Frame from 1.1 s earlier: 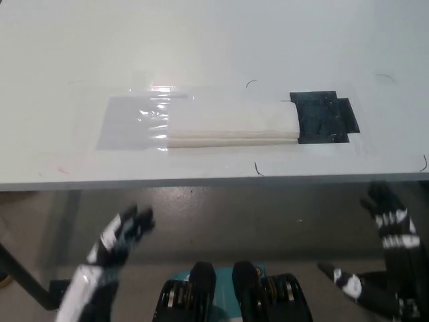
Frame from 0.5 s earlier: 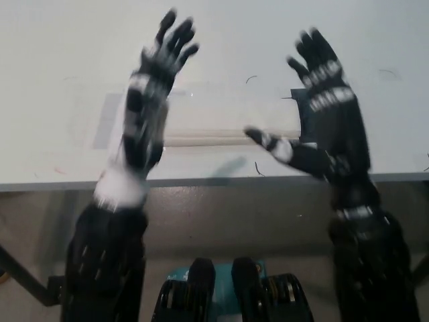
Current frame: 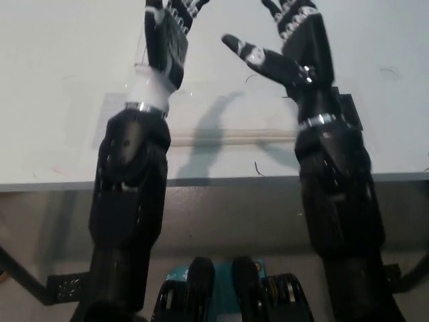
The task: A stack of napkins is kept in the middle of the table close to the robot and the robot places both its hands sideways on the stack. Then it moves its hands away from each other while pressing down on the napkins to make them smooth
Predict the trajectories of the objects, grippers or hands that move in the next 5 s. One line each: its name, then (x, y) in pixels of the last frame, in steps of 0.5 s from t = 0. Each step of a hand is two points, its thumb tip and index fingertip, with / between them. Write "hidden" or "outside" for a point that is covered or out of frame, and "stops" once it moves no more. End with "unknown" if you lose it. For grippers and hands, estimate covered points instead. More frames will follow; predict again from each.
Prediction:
stack of white napkins: (234, 122) (234, 122) (234, 122) (234, 122) (239, 122) (248, 126) (253, 129) stops
left robot hand: (153, 0)/(187, 0) (174, 0)/(202, 0) (185, 2)/(208, 4) (189, 16)/(205, 34) (204, 49)/(216, 67) (211, 59)/(222, 74) (202, 65)/(214, 78) (187, 64)/(199, 76) (176, 62)/(188, 73) (156, 47)/(171, 52) (144, 51)/(166, 38)
right robot hand: (224, 38)/(286, 0) (213, 32)/(252, 0) (211, 50)/(254, 19) (211, 67)/(251, 37) (210, 82)/(245, 52) (225, 106)/(255, 74) (245, 103)/(279, 75) (273, 97)/(309, 70) (283, 92)/(320, 65) (301, 63)/(345, 25) (329, 64)/(385, 6)

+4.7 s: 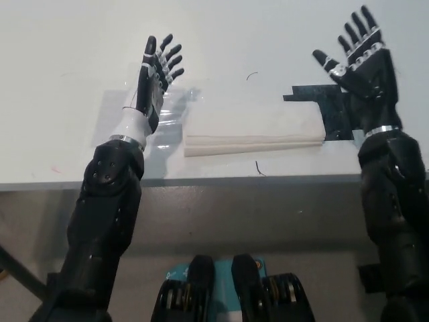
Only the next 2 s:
left robot hand: (152, 37)/(171, 36) (137, 64)/(162, 40) (123, 207)/(158, 168) (112, 321)/(155, 269) (114, 321)/(158, 266)
right robot hand: (314, 52)/(363, 7) (342, 74)/(404, 6) (324, 207)/(380, 134) (308, 312)/(358, 235) (305, 308)/(353, 231)

